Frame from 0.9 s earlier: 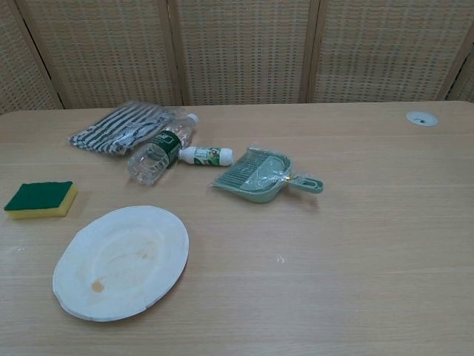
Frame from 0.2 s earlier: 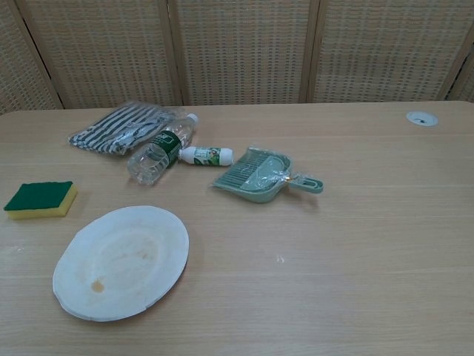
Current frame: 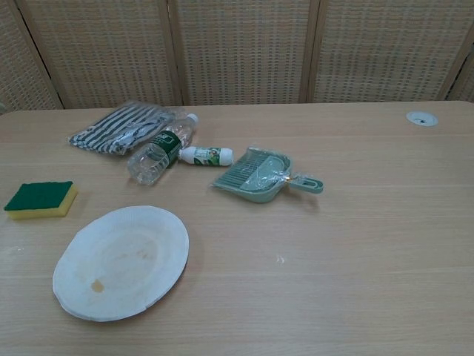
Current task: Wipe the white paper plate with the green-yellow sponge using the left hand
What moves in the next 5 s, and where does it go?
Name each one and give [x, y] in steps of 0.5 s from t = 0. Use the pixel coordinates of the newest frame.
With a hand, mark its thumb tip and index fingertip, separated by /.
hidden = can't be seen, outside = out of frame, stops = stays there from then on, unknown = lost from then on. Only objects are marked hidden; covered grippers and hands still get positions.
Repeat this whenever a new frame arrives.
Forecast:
green-yellow sponge: [41, 200] [41, 200] [41, 200] [48, 185] [95, 216] [104, 257] [107, 261] [104, 262] [102, 256] [94, 256] [93, 244]
left robot hand: outside [39, 211]/[62, 171] [51, 215]/[66, 182] [63, 200]/[73, 166] [103, 231]/[118, 186] [107, 275]/[130, 225] [112, 278]/[130, 231] [110, 277]/[125, 231] [109, 269]/[121, 224] [103, 267]/[113, 223] [101, 255]/[109, 210]

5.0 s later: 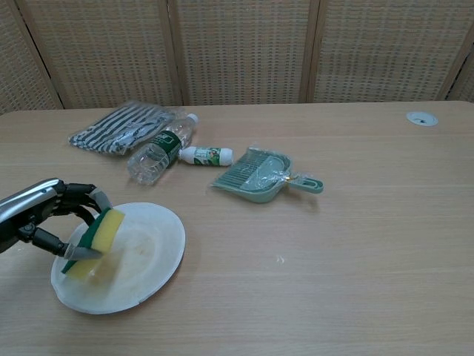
green-yellow sponge: [93, 244] [101, 251] [100, 257] [104, 253] [104, 247] [104, 247] [103, 252] [103, 256] [102, 260] [98, 205] [55, 193]
left robot hand: [101, 255]/[109, 210] [110, 261]/[116, 217] [110, 270]/[118, 225] [113, 266]/[119, 220] [114, 257]/[117, 213] [114, 256]/[116, 213] [113, 261]/[116, 218] [112, 267]/[116, 221] [113, 272]/[118, 227] [104, 213]/[102, 168] [70, 204]/[78, 168]

